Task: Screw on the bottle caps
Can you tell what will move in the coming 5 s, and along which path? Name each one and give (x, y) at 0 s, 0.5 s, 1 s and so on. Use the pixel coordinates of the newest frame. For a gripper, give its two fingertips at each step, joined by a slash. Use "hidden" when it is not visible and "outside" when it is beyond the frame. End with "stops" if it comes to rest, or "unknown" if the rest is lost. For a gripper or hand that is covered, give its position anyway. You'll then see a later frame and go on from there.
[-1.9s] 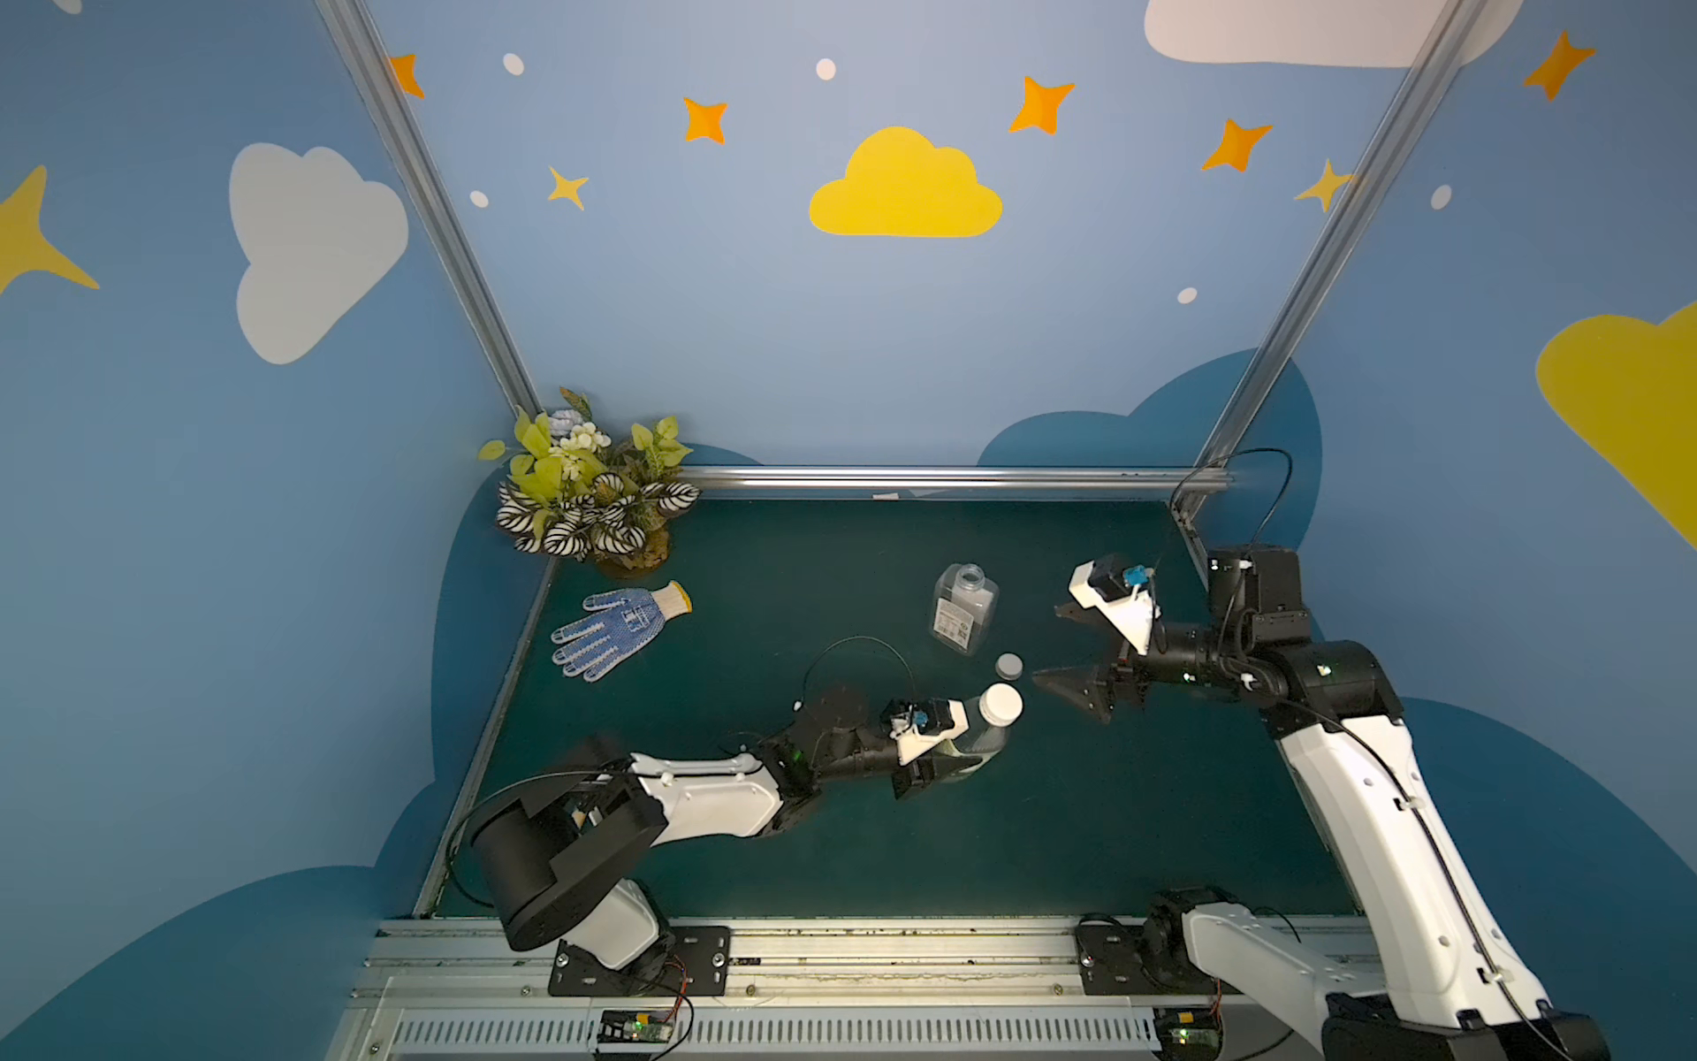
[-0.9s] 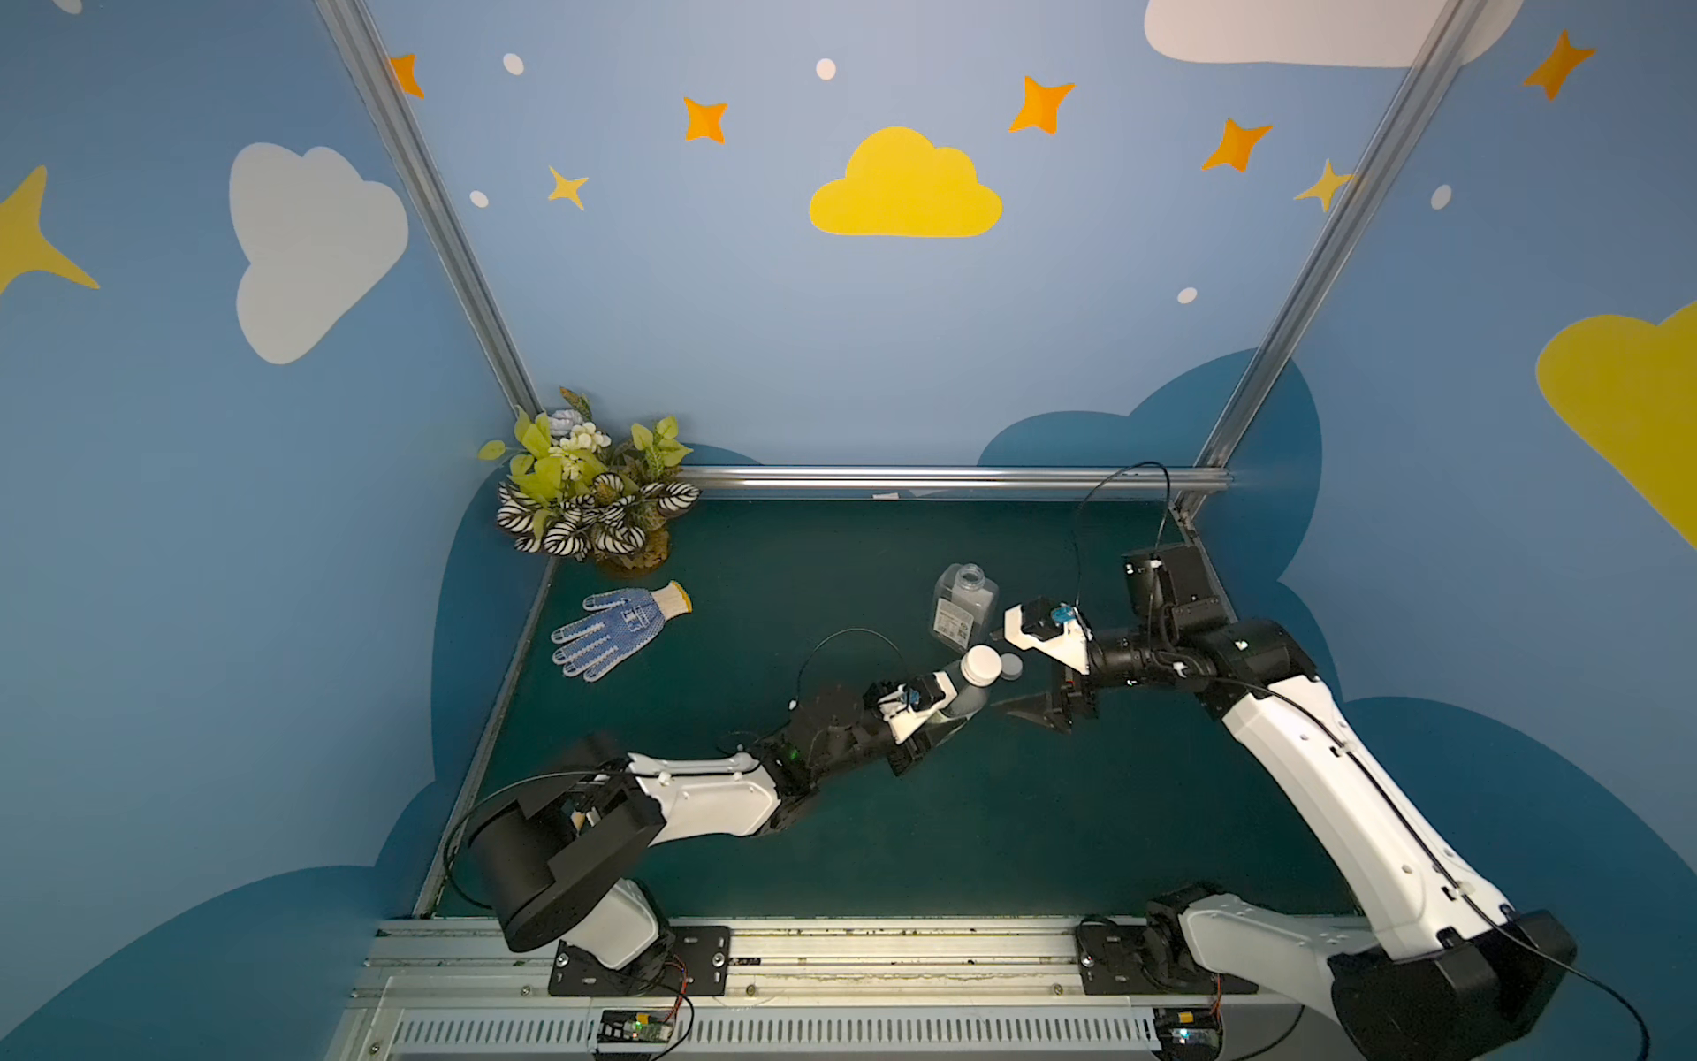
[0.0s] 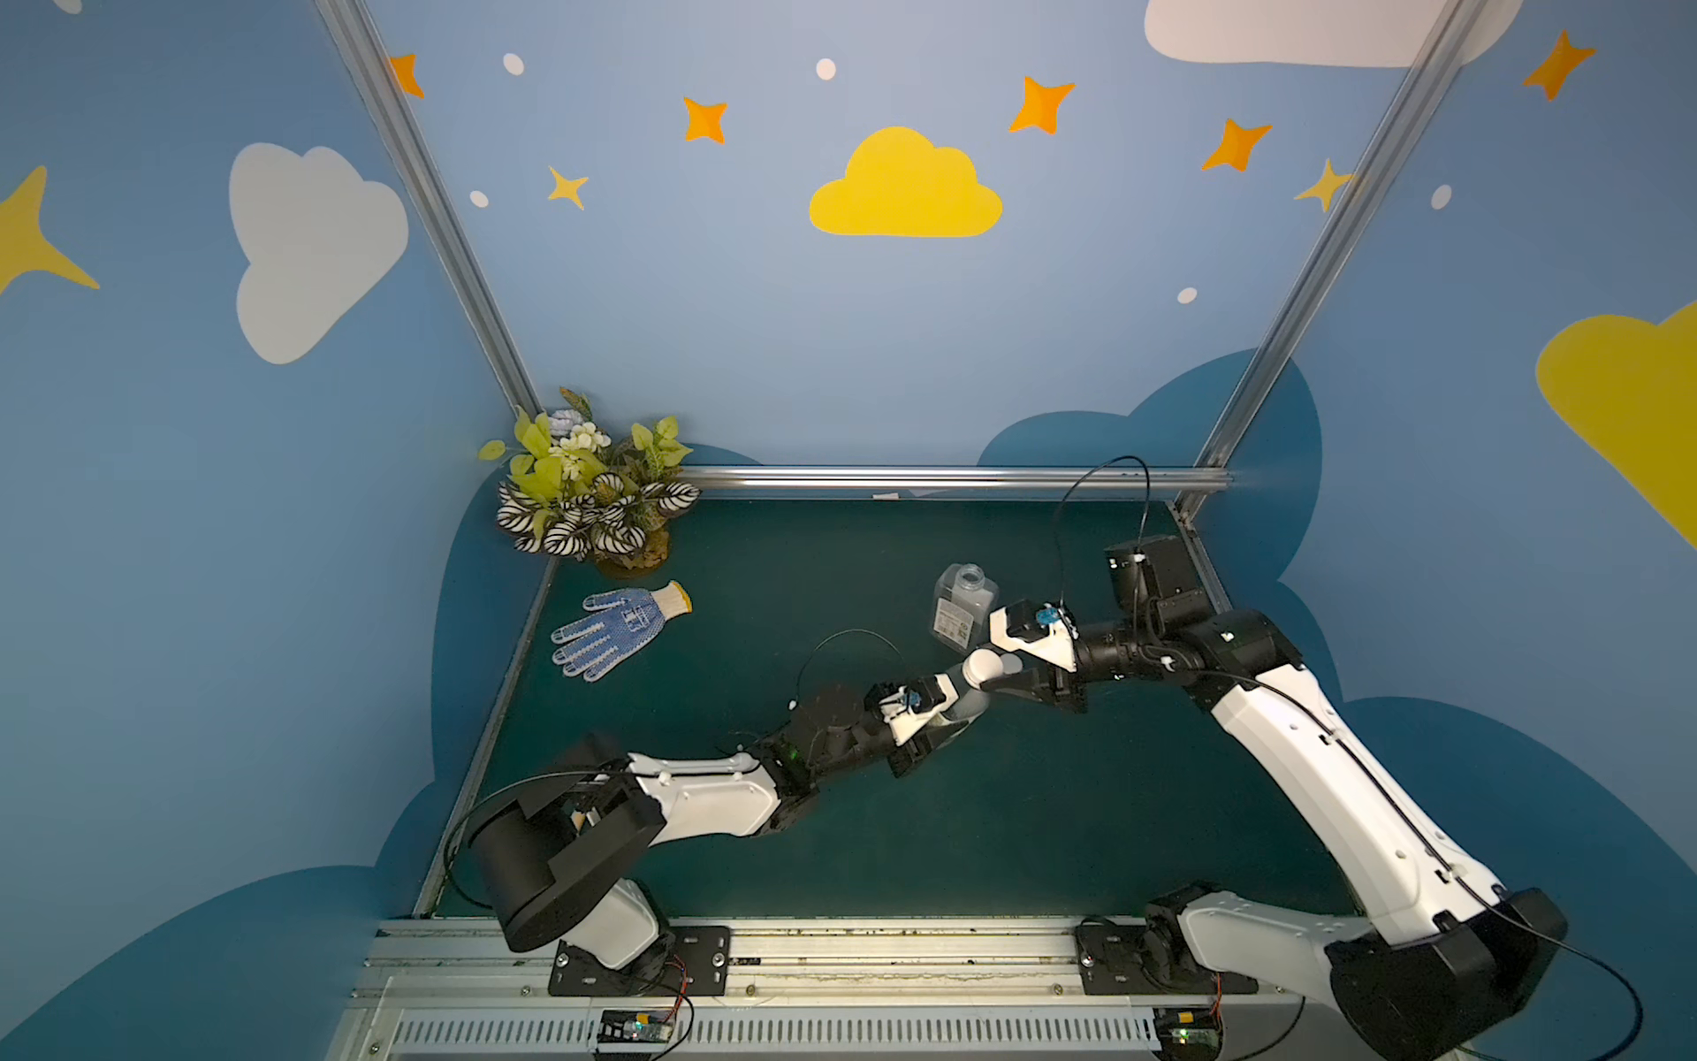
green-label round bottle: (957, 706) (955, 703) (946, 698) (946, 699) (949, 700) (955, 718) (959, 730) (957, 727) (950, 714) (937, 696) (929, 686)
right gripper: (978, 682)/(981, 650) (968, 679)/(976, 647) (959, 668)/(976, 643) (971, 661)/(985, 636) (987, 654)/(997, 628) (992, 711)/(1000, 647) (980, 717)/(984, 659) (970, 701)/(976, 662) (961, 685)/(972, 658) (952, 665)/(970, 644) (959, 658)/(964, 636)

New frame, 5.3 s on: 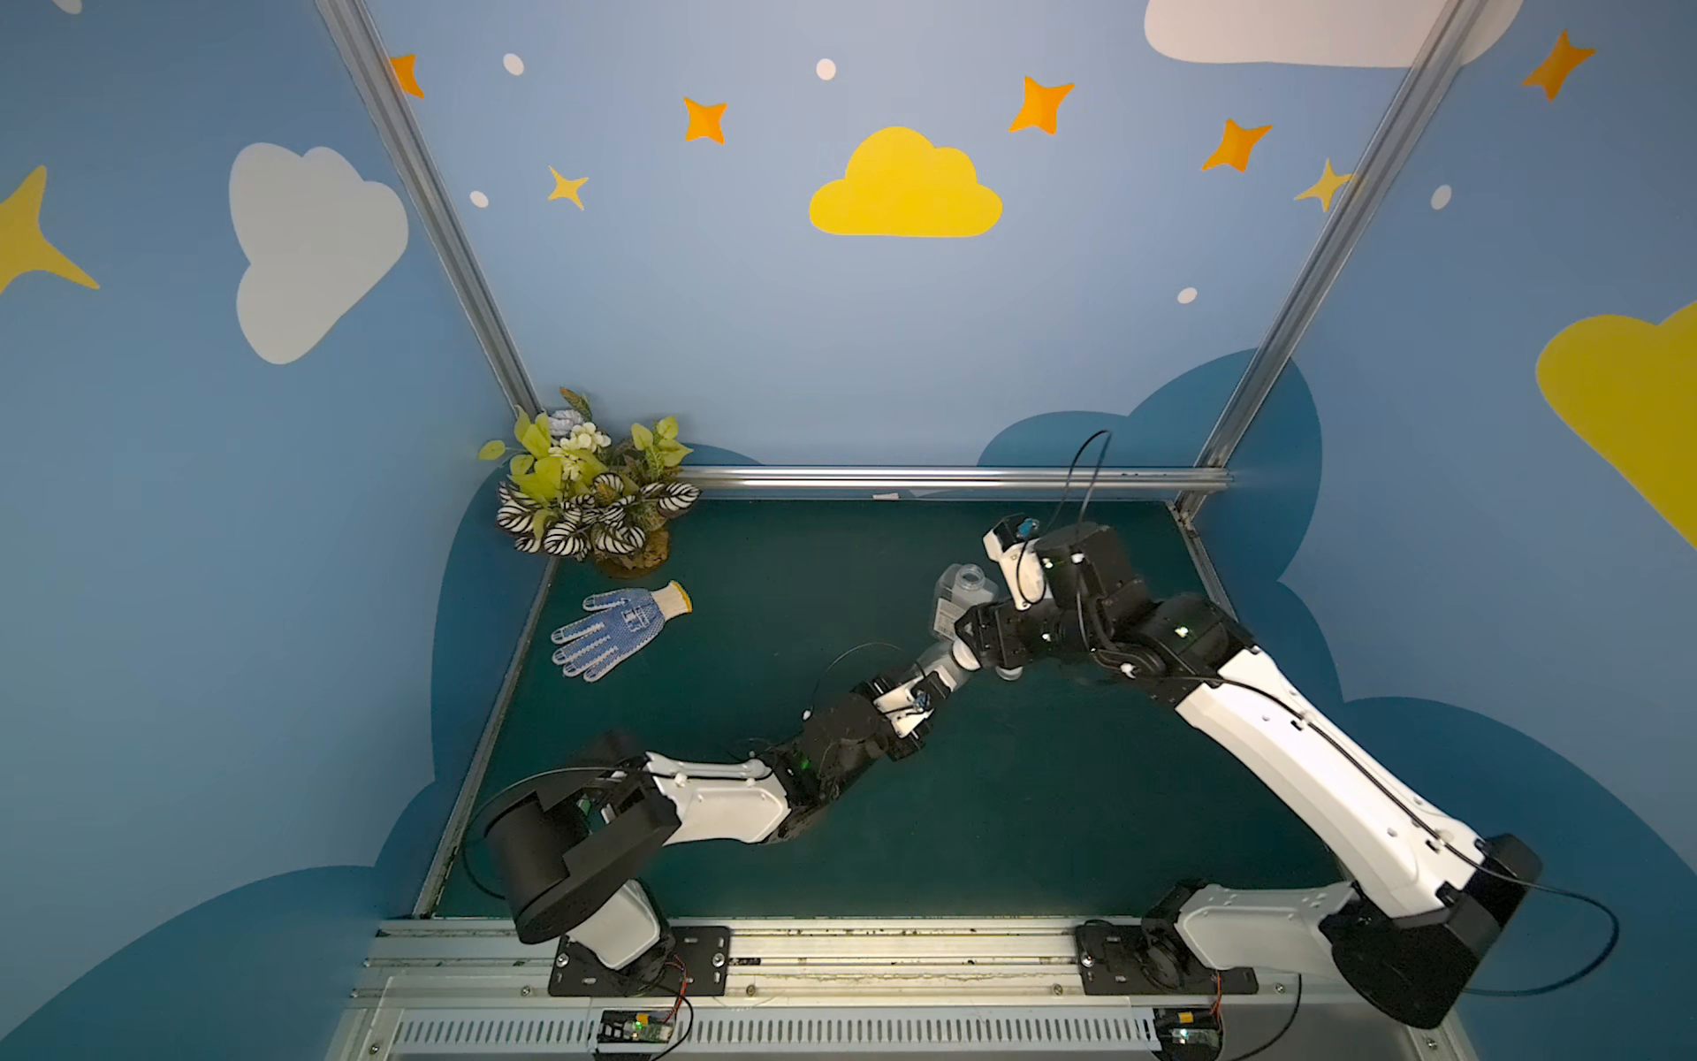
green-label round bottle: (931, 684) (917, 690) (931, 704) (933, 714) (933, 687) (877, 629) (838, 594) stops
white round-bottle cap: (965, 650) (928, 637) (937, 648) (941, 658) (933, 634) (882, 582) (840, 552) stops
left gripper: (939, 706)/(909, 676) (936, 703)/(899, 679) (948, 724)/(915, 695) (952, 732)/(917, 703) (941, 735)/(886, 690) (885, 709)/(819, 670) (843, 711)/(777, 679) (841, 714)/(774, 679) (846, 716)/(780, 680) (853, 720)/(787, 681) (863, 721)/(796, 681)
right gripper: (971, 663)/(957, 631) (960, 695)/(986, 631) (922, 709)/(940, 659) (909, 703)/(925, 674) (909, 679)/(936, 655) (859, 618)/(889, 600) (822, 581)/(854, 568) (817, 589)/(858, 566) (866, 600)/(902, 566) (928, 610)/(956, 567) (953, 614)/(970, 569)

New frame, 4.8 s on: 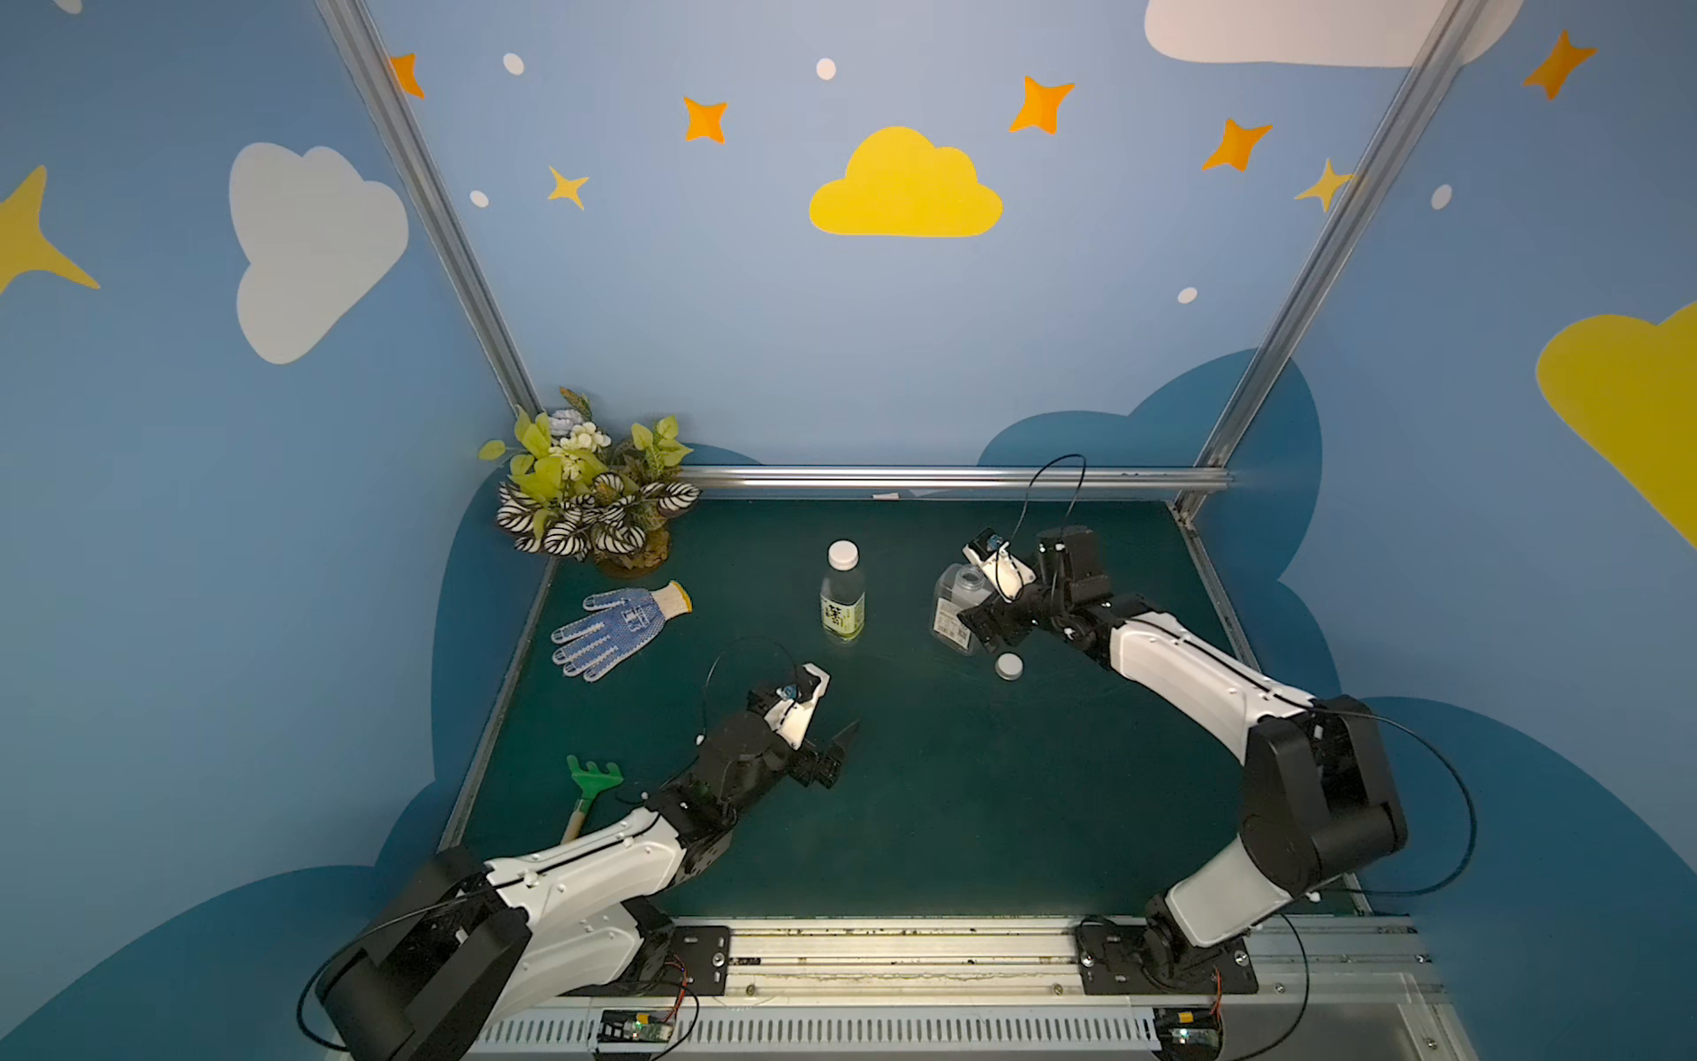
clear square bottle: (963, 607) (955, 610) (957, 629) (955, 686) (948, 713) (942, 713) (940, 709) (930, 708) (915, 707) (901, 706) (901, 706)
left gripper: (859, 721)/(793, 682) (870, 721)/(803, 679) (896, 748)/(843, 687) (916, 766)/(893, 685) (928, 767)/(915, 691) (934, 757)/(917, 691) (936, 748)/(917, 688) (928, 744)/(907, 688) (914, 742)/(891, 689) (901, 740)/(875, 690) (901, 740)/(875, 690)
right gripper: (955, 615)/(976, 568) (949, 613)/(960, 573) (965, 637)/(976, 594) (973, 696)/(978, 648) (967, 721)/(966, 671) (959, 722)/(956, 670) (955, 718)/(955, 660) (965, 700)/(977, 650) (977, 677)/(1009, 650) (989, 656)/(1039, 651) (994, 666)/(1031, 661)

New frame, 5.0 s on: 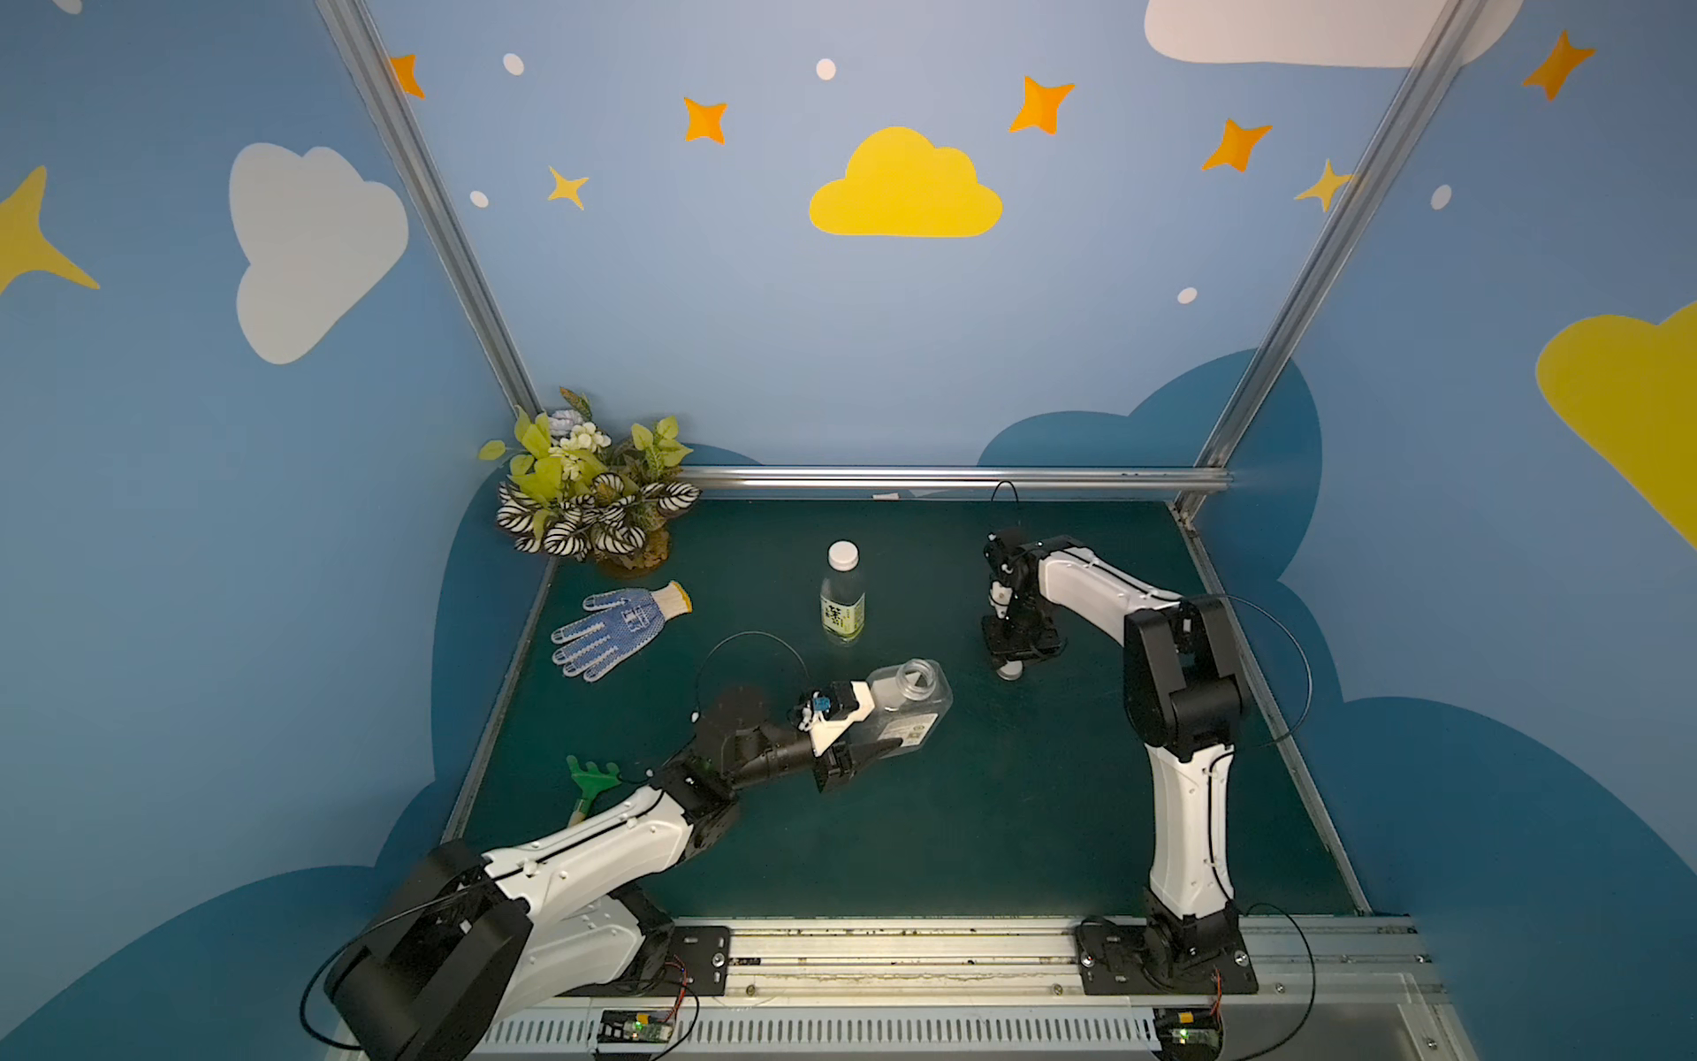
clear square bottle: (901, 706) (901, 708) (901, 708) (901, 708) (904, 709) (913, 713) (941, 723) (966, 732) stops
white square-bottle cap: (1008, 666) (1010, 668) (1010, 671) (1010, 671) (1011, 671) (1018, 670) (1045, 665) (1063, 663) (1025, 680) (999, 690) (995, 694)
left gripper: (901, 740)/(875, 690) (901, 743)/(875, 690) (901, 743)/(875, 690) (901, 743)/(875, 690) (903, 744)/(877, 691) (910, 747)/(887, 694) (936, 756)/(919, 702) (960, 764)/(947, 708) stops
right gripper: (994, 666)/(1031, 660) (997, 668)/(1026, 665) (997, 673)/(1026, 671) (997, 670)/(1026, 667) (998, 670)/(1027, 667) (1006, 672)/(1031, 667) (1038, 674)/(1044, 661) (1061, 679)/(1050, 657) (1023, 695)/(1012, 673) (997, 706)/(986, 682) (995, 710)/(982, 686)

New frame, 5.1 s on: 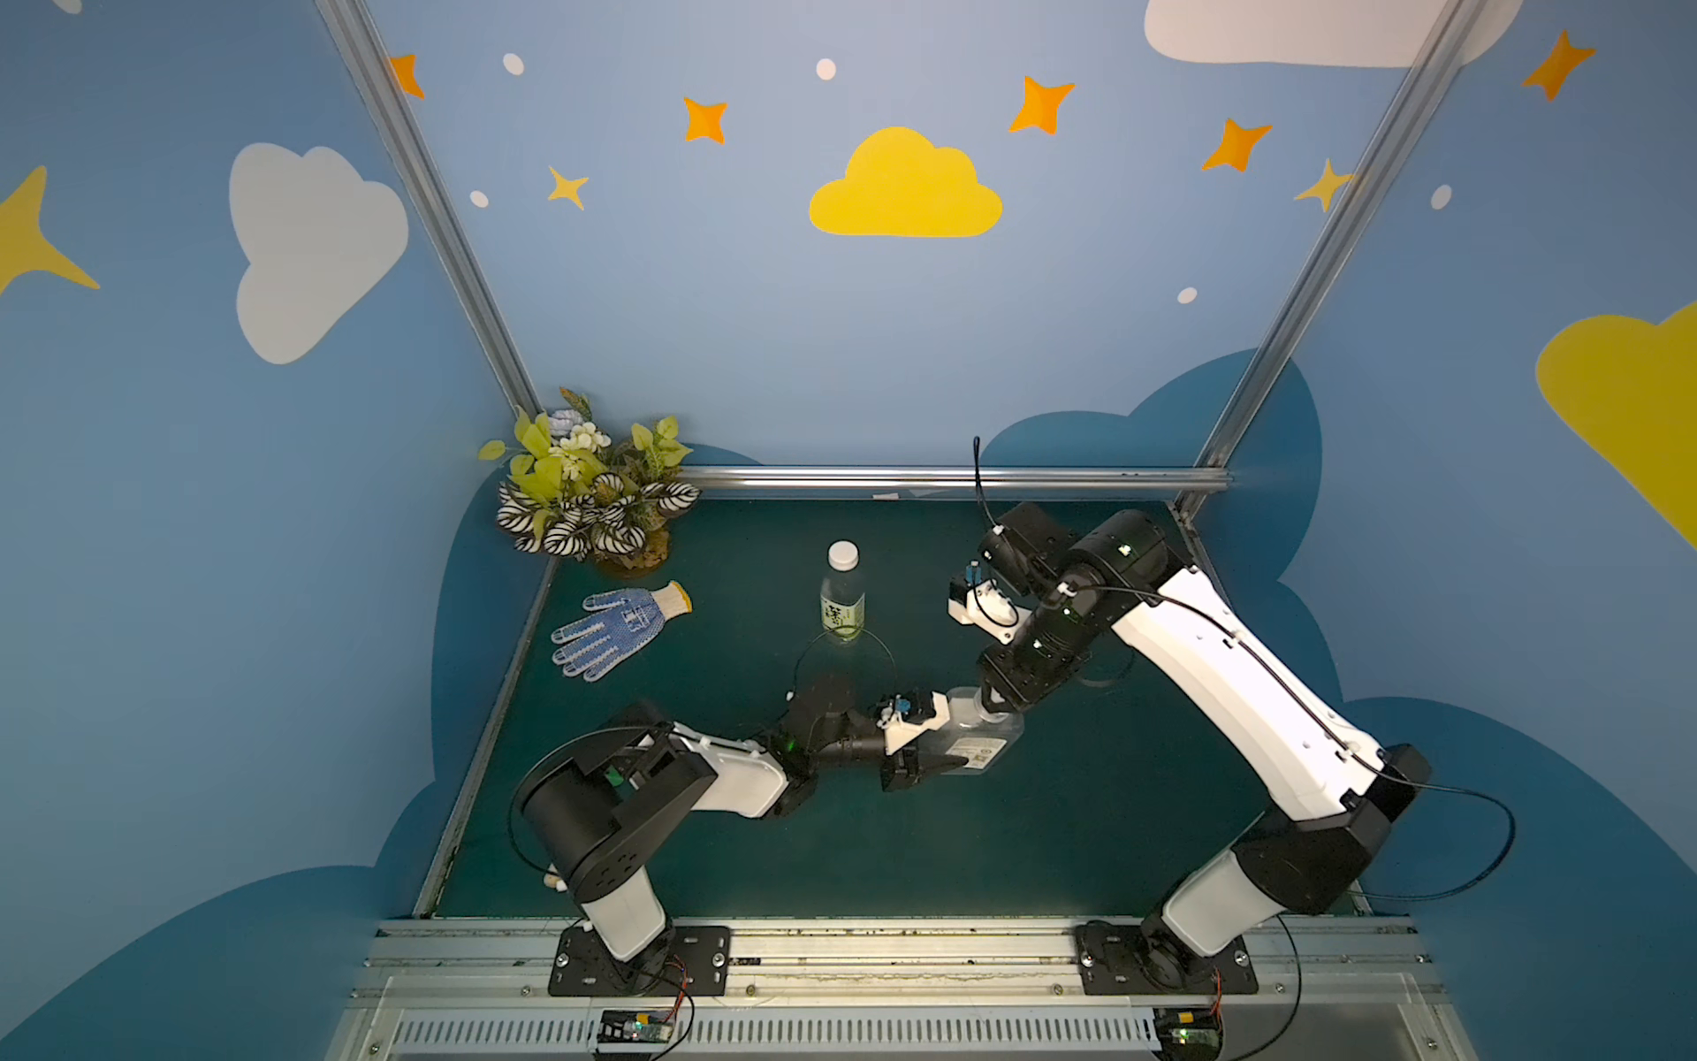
clear square bottle: (973, 729) (973, 729) (973, 729) (957, 718) (944, 708) stops
white square-bottle cap: (994, 695) (989, 700) (986, 700) (972, 682) (957, 668) stops
left gripper: (965, 761)/(952, 706) (965, 761)/(952, 706) (965, 761)/(952, 706) (955, 750)/(935, 697) (949, 740)/(923, 690) stops
right gripper: (994, 711)/(981, 687) (989, 714)/(976, 690) (986, 719)/(968, 684) (1008, 689)/(989, 656) (981, 679)/(992, 613) (949, 706)/(941, 639) (944, 692)/(941, 650) (940, 690)/(948, 650) (942, 695)/(956, 643) (947, 671)/(969, 601) (948, 654)/(972, 589)

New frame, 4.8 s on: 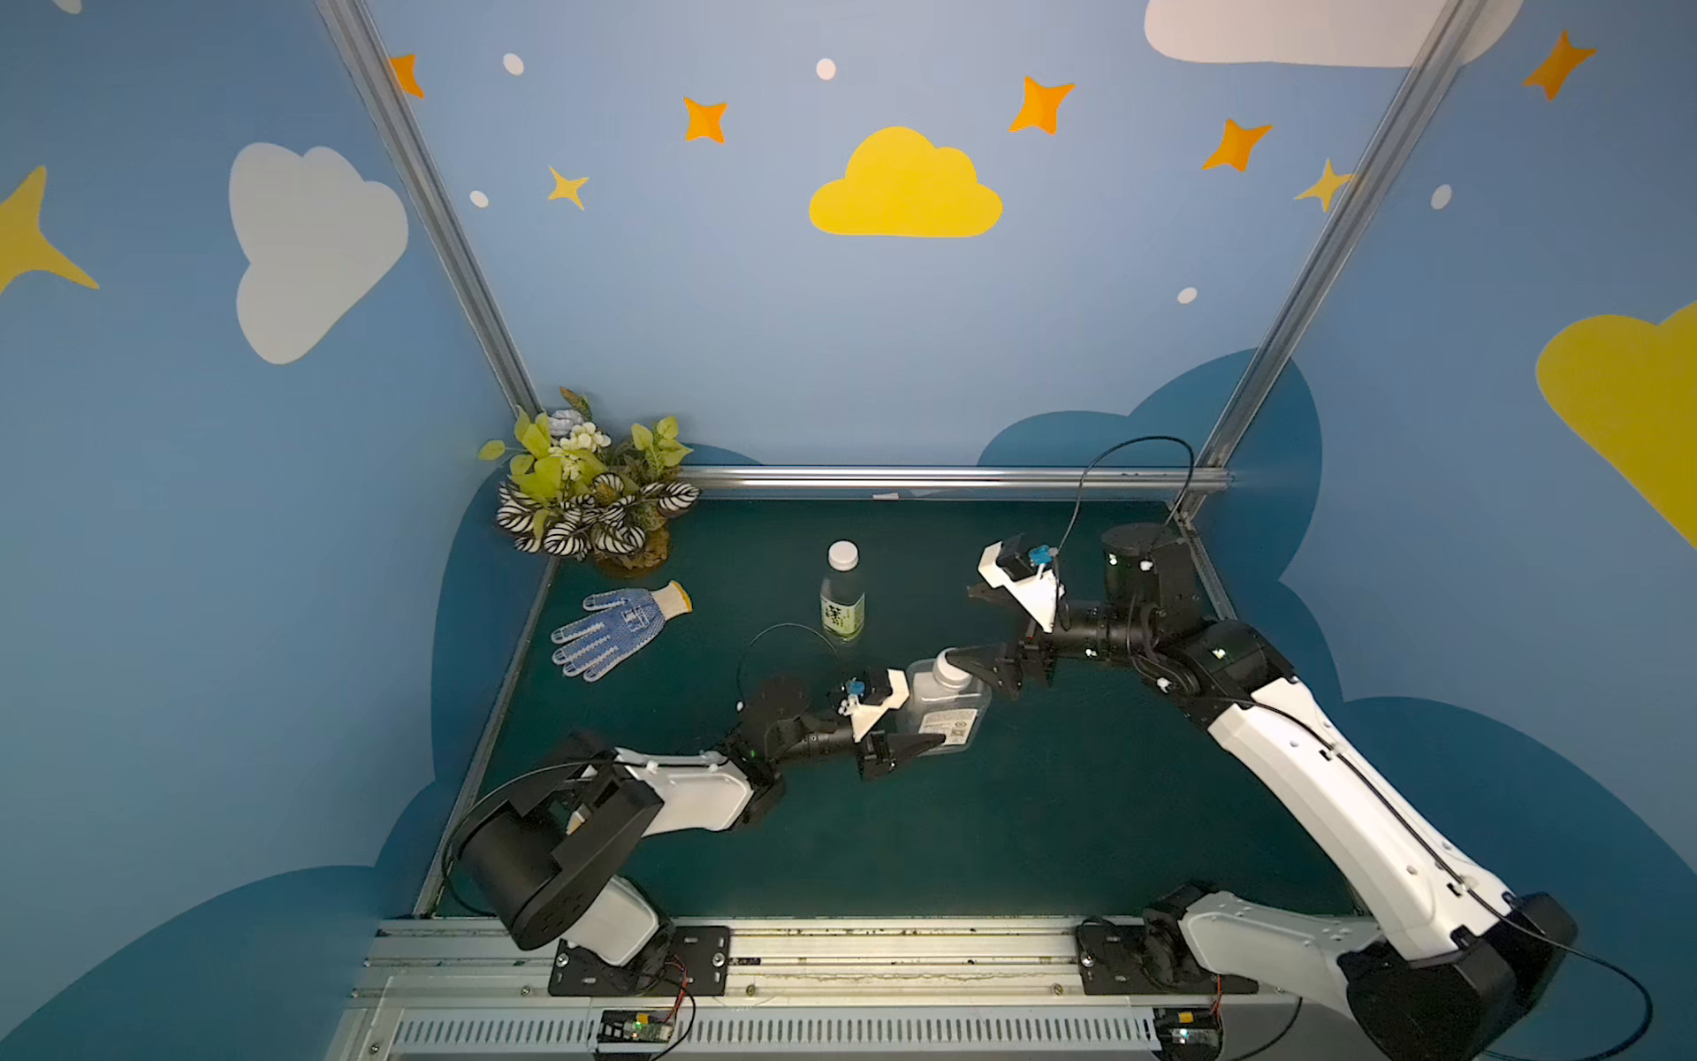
right gripper: (944, 655)/(968, 592) (955, 653)/(978, 586) (950, 688)/(951, 622) (949, 693)/(942, 642) (947, 692)/(941, 651) (947, 690)/(943, 655) (940, 683)/(948, 651) (942, 674)/(967, 626) (959, 679)/(981, 612) (972, 700)/(965, 628) (957, 708)/(941, 642)

